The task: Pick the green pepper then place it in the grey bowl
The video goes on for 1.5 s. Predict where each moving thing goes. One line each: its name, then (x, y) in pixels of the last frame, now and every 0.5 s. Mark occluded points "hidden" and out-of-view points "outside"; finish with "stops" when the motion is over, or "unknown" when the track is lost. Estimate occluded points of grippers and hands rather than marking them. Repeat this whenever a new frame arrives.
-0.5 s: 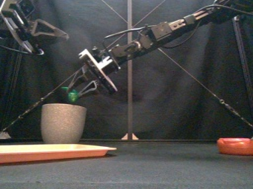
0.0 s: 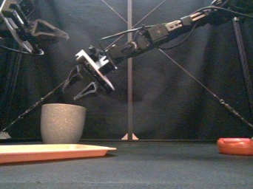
robot's right gripper: (76, 87) (93, 74) (129, 59) (158, 45)

